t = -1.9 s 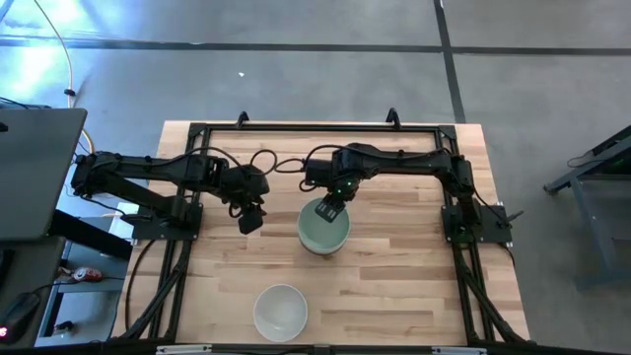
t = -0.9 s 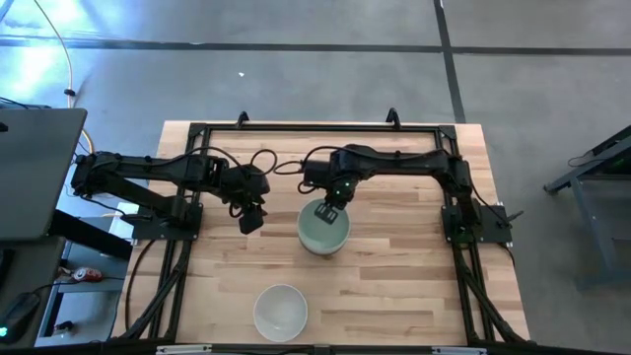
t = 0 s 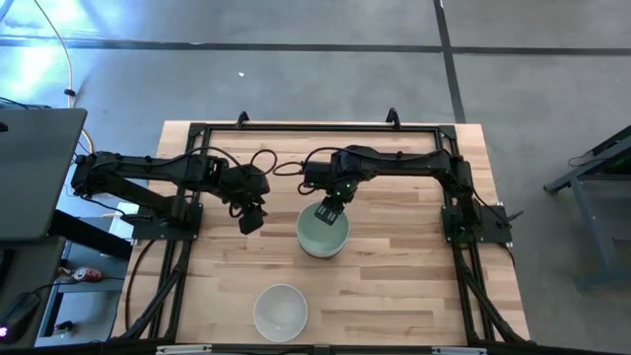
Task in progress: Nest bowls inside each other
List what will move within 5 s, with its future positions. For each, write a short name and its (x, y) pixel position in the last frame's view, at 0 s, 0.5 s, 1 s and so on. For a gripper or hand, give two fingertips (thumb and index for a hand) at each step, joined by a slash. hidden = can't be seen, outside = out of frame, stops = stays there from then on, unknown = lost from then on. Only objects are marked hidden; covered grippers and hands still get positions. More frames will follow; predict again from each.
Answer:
white bowl: (280, 313) (280, 313) (280, 313) (280, 313) (280, 313) (280, 313) (280, 313) (280, 309) (281, 304) (281, 295) (283, 277)
robot's left gripper: (264, 204)/(267, 214) (264, 217)/(265, 227) (265, 248)/(266, 258) (275, 268)/(276, 278) (275, 276)/(276, 286) (278, 285)/(280, 295) (279, 280)/(281, 291) (280, 283)/(281, 287) (279, 283)/(280, 283) (275, 273)/(275, 273) (275, 256)/(275, 257)
robot's right gripper: (334, 209)/(339, 201) (337, 211)/(342, 203) (355, 167)/(361, 159) (403, 129)/(410, 121) (408, 144)/(411, 132) (448, 153)/(445, 139) (474, 183)/(467, 170) (469, 210)/(459, 199) (438, 224)/(430, 215) (430, 233)/(422, 226) (428, 233)/(421, 227)

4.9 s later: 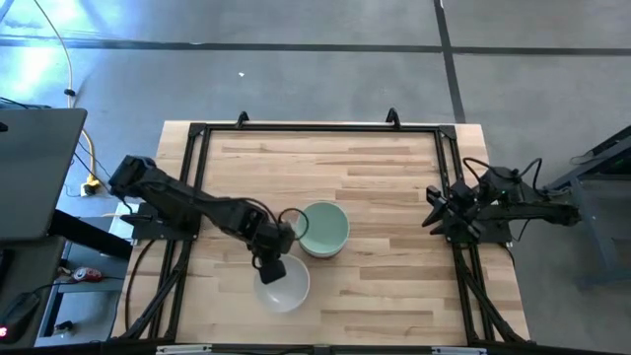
white bowl: (282, 283) (289, 251) (304, 225) (322, 224) (322, 223) (323, 223) (324, 226) (324, 227) (324, 227) (325, 228) (326, 232)
robot's left gripper: (277, 261)/(277, 261) (282, 229)/(282, 229) (292, 206)/(292, 206) (314, 200)/(314, 200) (315, 201)/(315, 201) (313, 201)/(313, 201) (315, 203)/(315, 203) (316, 204)/(316, 204) (316, 203)/(316, 203) (316, 203)/(316, 203) (317, 212)/(317, 212)
robot's right gripper: (429, 233)/(422, 226) (420, 231)/(416, 225) (417, 226)/(413, 220) (416, 223)/(412, 217) (416, 223)/(412, 217) (417, 223)/(413, 216) (414, 217)/(411, 209) (400, 217)/(397, 209) (395, 202)/(395, 194) stops

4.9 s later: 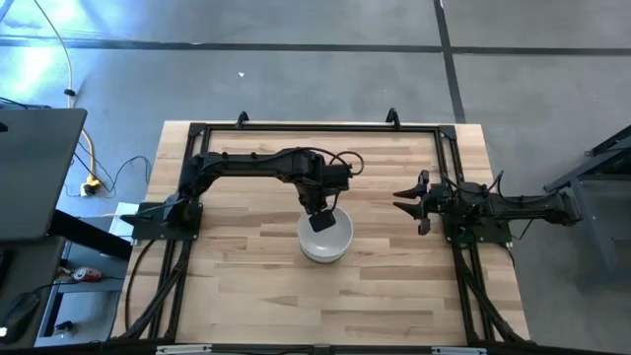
robot's left gripper: (316, 210)/(316, 210) (320, 210)/(320, 210) (318, 208)/(320, 213) (313, 194)/(316, 202) (311, 158)/(314, 168) (307, 161)/(309, 171) (291, 162)/(292, 172) (279, 166)/(279, 175) (263, 159)/(265, 167) (261, 171)/(264, 179) (259, 180)/(261, 188)

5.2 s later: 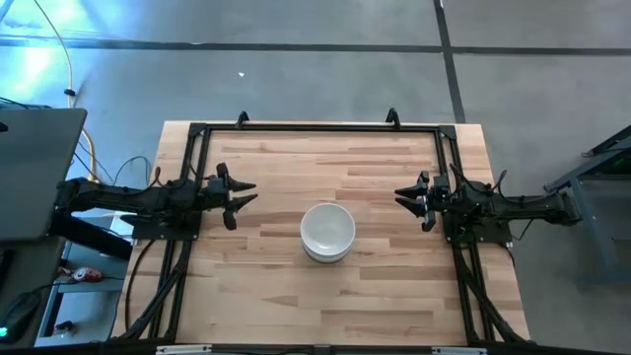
robot's left gripper: (257, 186)/(259, 194) (254, 192)/(254, 200) (254, 196)/(254, 205) (251, 191)/(252, 199) (250, 187)/(251, 196) (250, 189)/(251, 197) (251, 193)/(252, 202) (251, 190)/(251, 198) (251, 196)/(251, 205) stops
robot's right gripper: (394, 198)/(394, 192) (394, 198)/(394, 192) (394, 199)/(394, 192) (397, 202)/(397, 194) (397, 207)/(397, 198) (395, 210)/(394, 202) stops

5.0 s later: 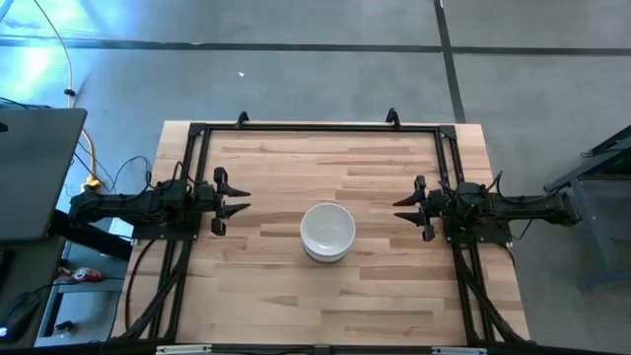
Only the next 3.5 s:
human hand: outside outside outside (2, 318)/(28, 301) (0, 318)/(20, 312) stops

